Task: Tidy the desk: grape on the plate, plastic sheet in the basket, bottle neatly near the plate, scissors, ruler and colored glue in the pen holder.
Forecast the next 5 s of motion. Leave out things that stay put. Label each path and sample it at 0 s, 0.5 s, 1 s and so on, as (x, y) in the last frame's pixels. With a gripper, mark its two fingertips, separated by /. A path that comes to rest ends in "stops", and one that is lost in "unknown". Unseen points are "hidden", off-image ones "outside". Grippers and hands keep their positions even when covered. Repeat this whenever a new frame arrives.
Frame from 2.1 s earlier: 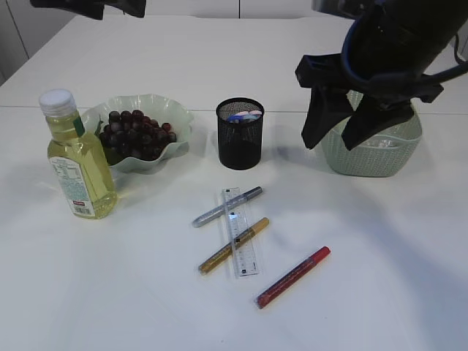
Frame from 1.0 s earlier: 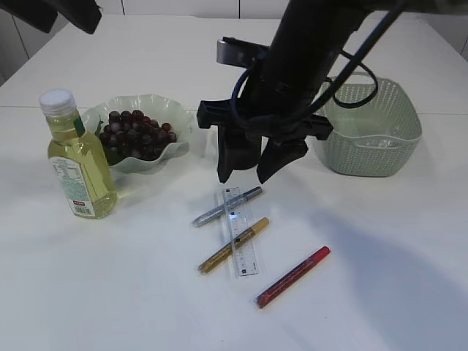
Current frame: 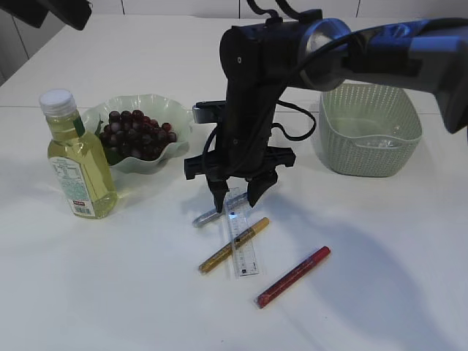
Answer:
robot's right gripper: (216, 208)/(246, 203) (216, 218)/(246, 212) (219, 220)/(248, 213) (219, 219)/(248, 213) (220, 223)/(249, 216) (221, 225)/(249, 218) (221, 225)/(249, 218) (225, 223)/(245, 218) (225, 224)/(244, 219) (220, 220)/(239, 216) (215, 219)/(234, 215)

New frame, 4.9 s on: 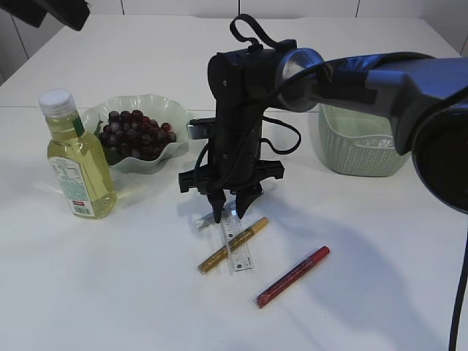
clear plastic ruler: (233, 229) (234, 221) (235, 211) (240, 188) (239, 150) (217, 95) (212, 52) (216, 41) (224, 44) (226, 55) (228, 66)
robot's left gripper: (46, 15)/(80, 17) (46, 15)/(80, 17) (46, 15)/(80, 17) (46, 15)/(80, 17) (54, 23)/(87, 26) (51, 23)/(84, 26) (50, 22)/(84, 26) (51, 22)/(84, 26) (46, 21)/(79, 25) (42, 16)/(76, 21) (40, 14)/(73, 19)
robot's right gripper: (217, 218)/(236, 214) (216, 211)/(236, 207) (211, 195)/(231, 190) (228, 192)/(247, 184) (222, 139)/(242, 131) (204, 91)/(223, 81) (195, 40)/(214, 31) (203, 34)/(221, 26) (215, 41)/(231, 34) (216, 51)/(232, 43) (220, 58)/(235, 51)

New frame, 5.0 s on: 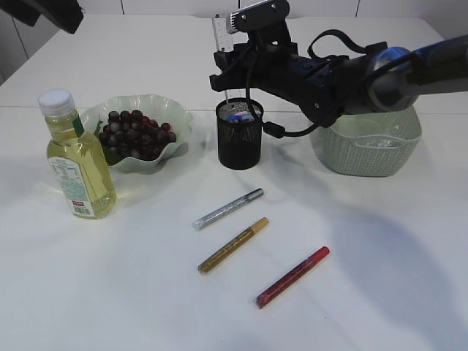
clear plastic ruler: (228, 67) (233, 69) (235, 70) (245, 127) stops
robot's left gripper: (40, 14)/(72, 19) (39, 14)/(72, 19) (39, 14)/(72, 19) (39, 13)/(72, 19) (39, 13)/(72, 19) (39, 15)/(71, 20) (58, 23)/(90, 25) (74, 29)/(105, 32) (135, 88)/(160, 96) (170, 154)/(191, 165) (222, 219)/(241, 234)
robot's right gripper: (220, 58)/(236, 51) (225, 59)/(240, 53) (226, 63)/(242, 58) (225, 67)/(247, 62) (234, 47)/(258, 42) (280, 49)/(308, 48) (325, 94)/(360, 92) (322, 75)/(358, 77) (435, 121)/outside outside outside

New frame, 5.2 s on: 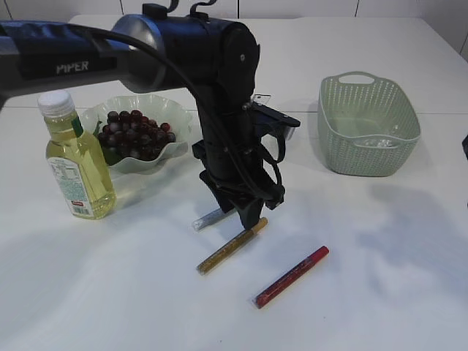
gold glitter glue pen: (233, 246) (233, 246) (233, 246) (233, 246) (234, 247) (236, 250) (237, 253) (237, 252) (238, 248) (237, 221) (235, 192)
robot's left gripper: (237, 212)/(256, 226) (241, 227)/(257, 240) (239, 237)/(255, 250) (240, 237)/(254, 250) (240, 237)/(254, 250) (240, 238)/(254, 250) (241, 243)/(255, 255) (245, 246)/(251, 251) (250, 248)/(252, 250) (265, 195)/(268, 196) (250, 188)/(252, 189)

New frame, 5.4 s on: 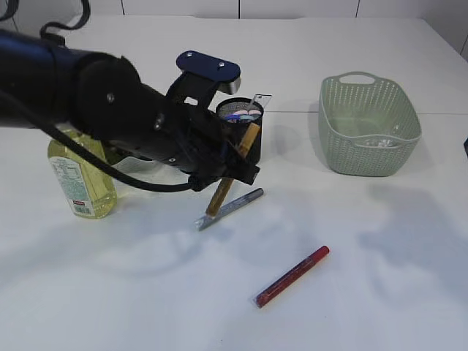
gold glitter glue pen: (233, 170) (238, 95) (216, 12) (224, 35) (232, 59) (236, 75) (235, 100) (233, 122) stops
robot's left gripper: (243, 169)/(245, 170) (257, 82)/(260, 83) (223, 2)/(226, 3) (250, 38)/(253, 39) (245, 65)/(248, 66) (244, 69)/(249, 70) (240, 68)/(253, 71) (239, 60)/(253, 63) (224, 75)/(238, 80) (199, 135)/(211, 143) (213, 164)/(223, 172)

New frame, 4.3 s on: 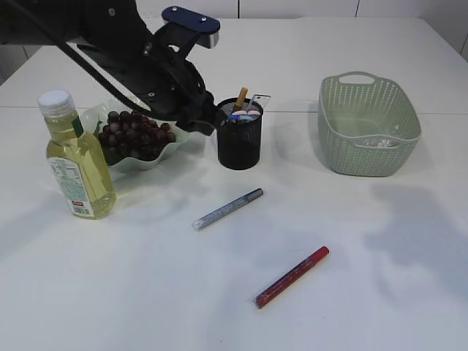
robot's left gripper: (205, 122)/(218, 129) (207, 162)/(218, 170) (221, 184)/(231, 192) (231, 208)/(239, 216) (235, 202)/(243, 210) (235, 202)/(243, 210) (235, 203)/(243, 211) (234, 204)/(242, 212) (235, 206)/(243, 214) (238, 208)/(243, 213) (240, 210)/(241, 211)

